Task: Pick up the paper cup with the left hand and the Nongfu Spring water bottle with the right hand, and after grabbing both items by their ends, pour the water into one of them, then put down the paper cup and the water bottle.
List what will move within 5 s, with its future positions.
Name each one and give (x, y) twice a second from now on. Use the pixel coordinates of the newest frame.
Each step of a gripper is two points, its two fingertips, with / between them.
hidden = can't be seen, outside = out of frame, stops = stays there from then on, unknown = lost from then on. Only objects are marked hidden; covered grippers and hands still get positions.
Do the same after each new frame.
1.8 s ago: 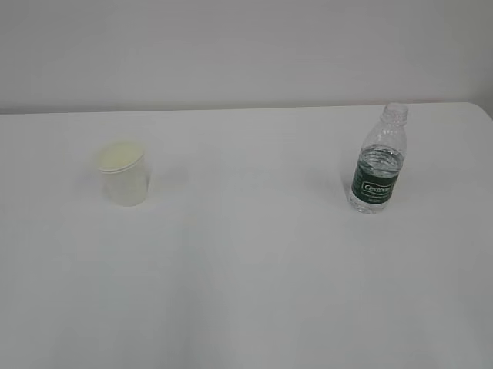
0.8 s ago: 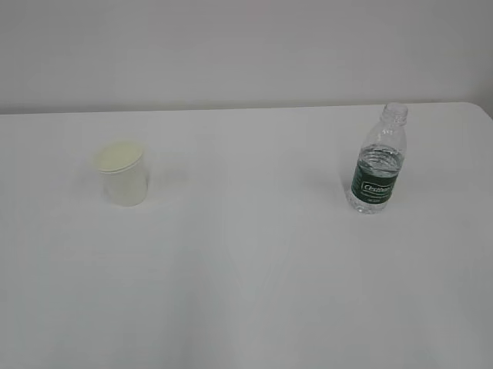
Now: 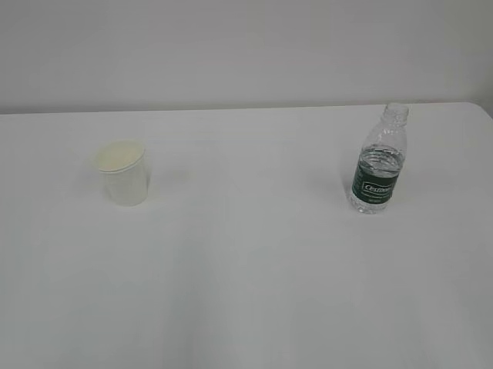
robot's left gripper: outside outside outside outside outside outside outside outside/(13, 73) outside/(28, 123) (42, 187)/(77, 188) (56, 202)/(91, 203)
robot's right gripper: outside outside outside outside outside outside outside (467, 123)/outside (446, 133)/outside (406, 211)/(447, 203) (394, 219)/(434, 210)

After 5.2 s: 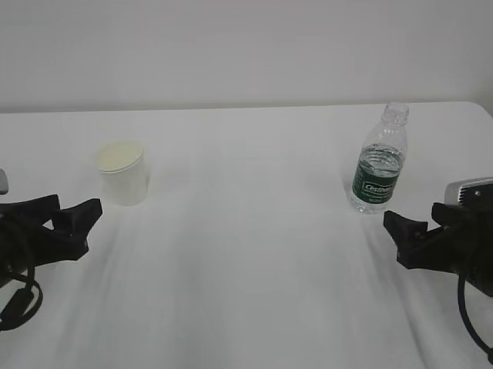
robot's left gripper: (60, 204)/(94, 205) (70, 217)/(103, 219) (77, 202)/(109, 204) (80, 207)/(112, 209) (86, 212)/(117, 214) (88, 213)/(119, 215) stops
robot's right gripper: (389, 221)/(431, 213) (373, 209)/(415, 202) (365, 195)/(406, 188) (360, 175)/(401, 169) (353, 180)/(391, 174) (350, 178)/(388, 173) (353, 176)/(381, 172) (353, 177)/(376, 174) (352, 178)/(374, 173) (348, 181)/(369, 176) (359, 186)/(380, 179)

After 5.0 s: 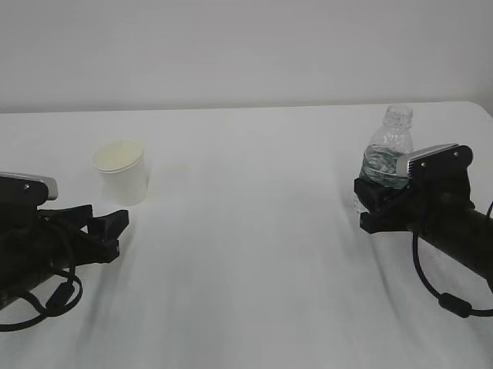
white paper cup: (123, 173) (123, 173) (123, 173) (123, 173) (126, 171) (129, 170) (129, 170) (126, 168) (126, 167) (139, 161) (152, 154)
clear water bottle with green label: (384, 167) (400, 151) stops
robot's left gripper: (92, 213)/(121, 216) (89, 213)/(119, 215) (86, 201)/(129, 205) (95, 201)/(136, 204) (109, 193)/(148, 194) (105, 188)/(144, 188) (108, 176)/(147, 175) (109, 168)/(146, 167) (113, 172)/(145, 171) (127, 172)/(153, 174) (144, 154)/(170, 160)
robot's right gripper: (359, 186)/(380, 179) (370, 170)/(393, 162) stops

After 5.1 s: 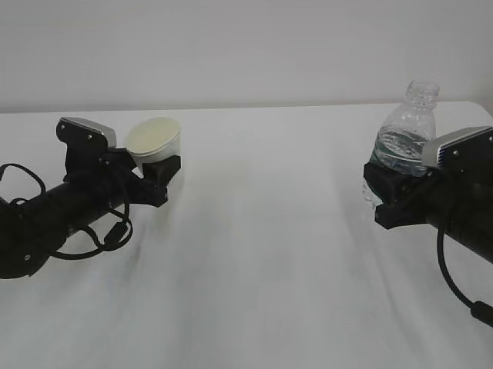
white paper cup: (156, 153) (186, 175) (216, 199) (239, 218) (257, 234) (258, 234) (271, 218) (292, 227) (298, 235) (299, 237) (299, 240)
clear water bottle with green label: (399, 150) (399, 150) (399, 150) (400, 159) (402, 168) (407, 162) (413, 164) (415, 168) (413, 169) (412, 166) (410, 164)
robot's left gripper: (149, 153)/(174, 161) (186, 172)/(205, 186) (215, 193)/(231, 212) (249, 218)/(264, 241) (256, 226)/(271, 248) (256, 226)/(271, 248) (269, 211)/(283, 232) (296, 222)/(310, 248) (293, 226)/(307, 252) (293, 227)/(307, 253) (293, 230)/(307, 257)
robot's right gripper: (368, 172)/(391, 162) (368, 172)/(391, 162) (368, 172)/(391, 163) (369, 178)/(392, 169) (370, 194)/(392, 184) (372, 183)/(395, 173) (380, 189)/(403, 178) (383, 195)/(406, 182) (390, 196)/(413, 181) (394, 188)/(415, 170) (395, 191)/(413, 168)

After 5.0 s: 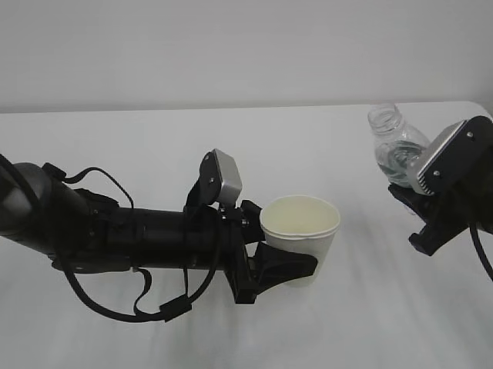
white paper cup: (299, 240) (308, 239) (316, 238) (317, 241) (318, 242) (319, 246) (321, 251) stops
clear water bottle with green label: (410, 164) (408, 167) (405, 170) (403, 173) (400, 174) (398, 175) (397, 175) (395, 178) (394, 175) (392, 178) (391, 178)
robot's left gripper: (293, 230)/(307, 257) (307, 232)/(323, 258) (309, 229)/(325, 255) (310, 231)/(325, 257) (310, 231)/(325, 257) (314, 235)/(328, 262) (315, 240)/(328, 269) (315, 242)/(328, 272) stops
robot's right gripper: (395, 191)/(413, 168) (396, 191)/(411, 166) (398, 192)/(410, 165) (396, 188)/(406, 161) (391, 188)/(398, 159) (391, 186)/(397, 157) (392, 183)/(395, 154) (392, 183)/(394, 154) (391, 179)/(393, 150) (386, 181)/(386, 153) (388, 179)/(388, 151)

